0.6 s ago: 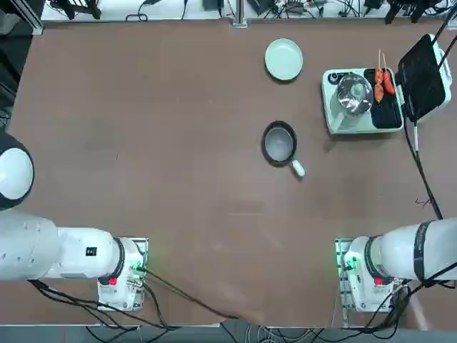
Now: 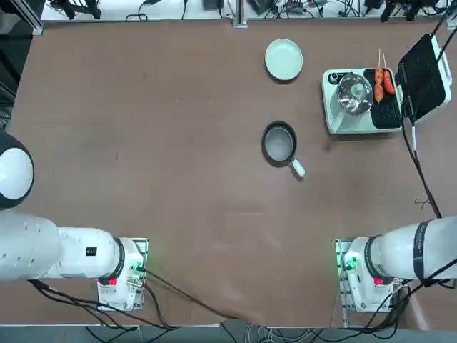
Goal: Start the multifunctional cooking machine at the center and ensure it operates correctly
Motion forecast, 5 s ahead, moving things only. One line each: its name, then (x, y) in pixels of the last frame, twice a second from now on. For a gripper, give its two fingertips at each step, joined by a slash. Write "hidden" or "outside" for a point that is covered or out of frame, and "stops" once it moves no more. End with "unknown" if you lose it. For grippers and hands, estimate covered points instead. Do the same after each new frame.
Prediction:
right gripper: (383, 21)/(409, 21) (360, 38)/(383, 39) (338, 55)/(356, 57) (331, 59)/(346, 63) (329, 65)/(343, 70) (327, 70)/(340, 76) (326, 74)/(339, 79) (328, 76)/(338, 79) stops

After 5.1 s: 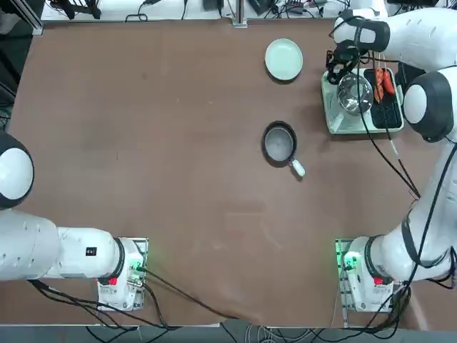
right gripper: (329, 77)/(336, 81) (330, 76)/(335, 81) (331, 76)/(333, 82) (330, 75)/(330, 82) (329, 75)/(327, 83) (330, 70)/(329, 77) (337, 50)/(345, 55) (343, 30)/(361, 32) (357, 16)/(380, 16) (372, 14)/(397, 16) (384, 19)/(410, 21)

